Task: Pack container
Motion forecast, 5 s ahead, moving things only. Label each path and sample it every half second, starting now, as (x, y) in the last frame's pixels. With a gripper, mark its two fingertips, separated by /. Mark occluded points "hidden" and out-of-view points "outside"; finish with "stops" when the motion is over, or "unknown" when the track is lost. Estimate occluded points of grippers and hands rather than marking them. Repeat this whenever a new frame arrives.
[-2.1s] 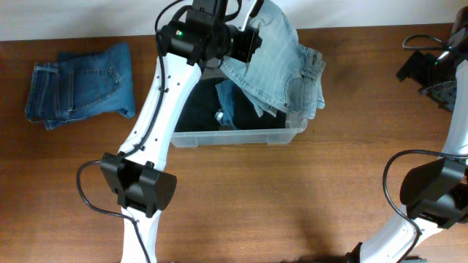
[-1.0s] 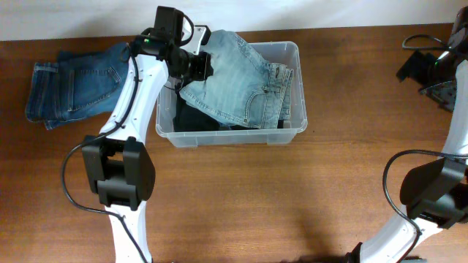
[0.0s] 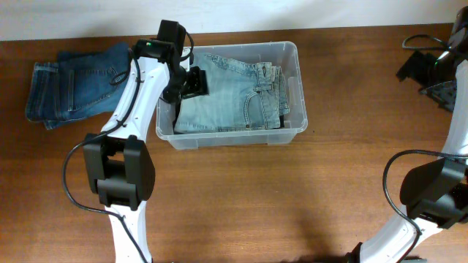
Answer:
robot's left gripper: (183, 97)/(208, 91) (182, 75)/(212, 76) (200, 74)/(200, 74) (195, 83)/(195, 83) (190, 96)/(190, 96) (196, 114)/(196, 114) (206, 92)/(206, 92) (220, 111)/(220, 111) (240, 71)/(240, 71) (253, 88)/(253, 88) (260, 70)/(260, 70)

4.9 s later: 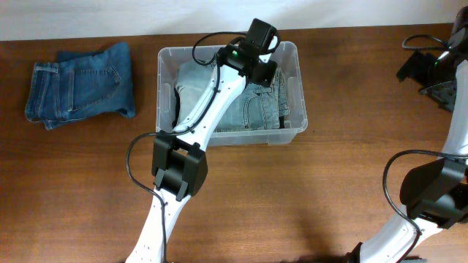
robot's left gripper: (262, 70)/(262, 70) (259, 73)/(259, 73) (234, 66)/(234, 66) (176, 71)/(176, 71) (189, 66)/(189, 66) (195, 78)/(195, 78) (179, 50)/(181, 50) (68, 54)/(100, 44) (86, 71)/(121, 69) (100, 83)/(132, 84) (97, 90)/(128, 93)

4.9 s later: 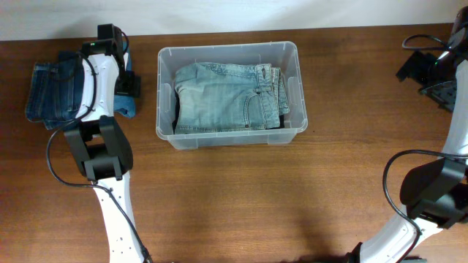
dark blue folded jeans: (82, 85) (77, 85) (72, 85) (74, 70) (73, 58) (128, 53) (175, 70) (190, 79) (209, 83) (233, 88) (237, 92)
robot's left gripper: (99, 90)/(130, 92) (97, 90)/(121, 91) (103, 89)/(106, 89) (73, 61)/(77, 59) (46, 43)/(52, 40) (118, 37)/(124, 35) (176, 63)/(181, 63) (194, 77)/(199, 78) (214, 74)/(219, 75) (244, 79)/(264, 84) (260, 78)/(278, 83)

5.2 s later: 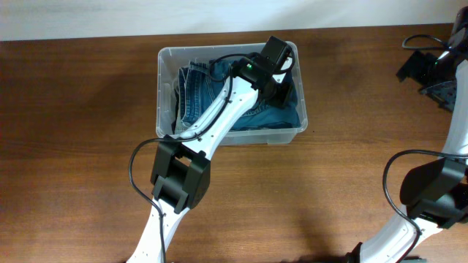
robot's left gripper: (269, 92)/(286, 98) (266, 72)/(284, 77) (265, 66)/(280, 71) (262, 73)/(274, 76) (259, 76)/(271, 80) (253, 106)/(265, 110) (264, 111)/(276, 116) (265, 112)/(277, 116) (264, 110)/(272, 112) (267, 113)/(268, 113) (273, 94)/(274, 94)

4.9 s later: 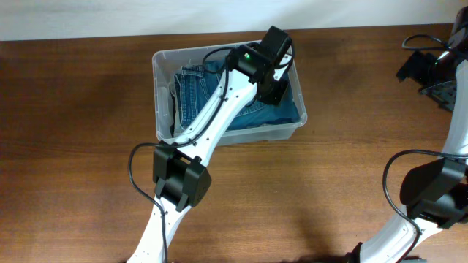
robot's left gripper: (272, 95)/(273, 95) (265, 104)/(271, 106) (256, 116)/(263, 119) (252, 125)/(259, 128) (258, 112)/(272, 118) (277, 78)/(289, 83) (291, 96)/(291, 96) (284, 101)/(284, 101) (283, 97)/(283, 97) (268, 63)/(268, 63) (269, 71)/(269, 71)

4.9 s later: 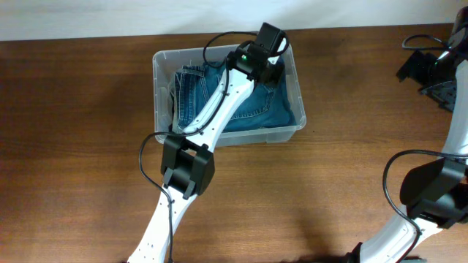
robot's left gripper: (269, 70)/(269, 70) (268, 72)/(268, 72) (229, 78)/(229, 78) (191, 104)/(191, 104) (190, 84)/(190, 85) (192, 79)/(192, 79) (184, 77)/(200, 79) (150, 77)/(192, 80) (147, 110)/(198, 115) (146, 168)/(194, 171) (157, 173)/(203, 178)

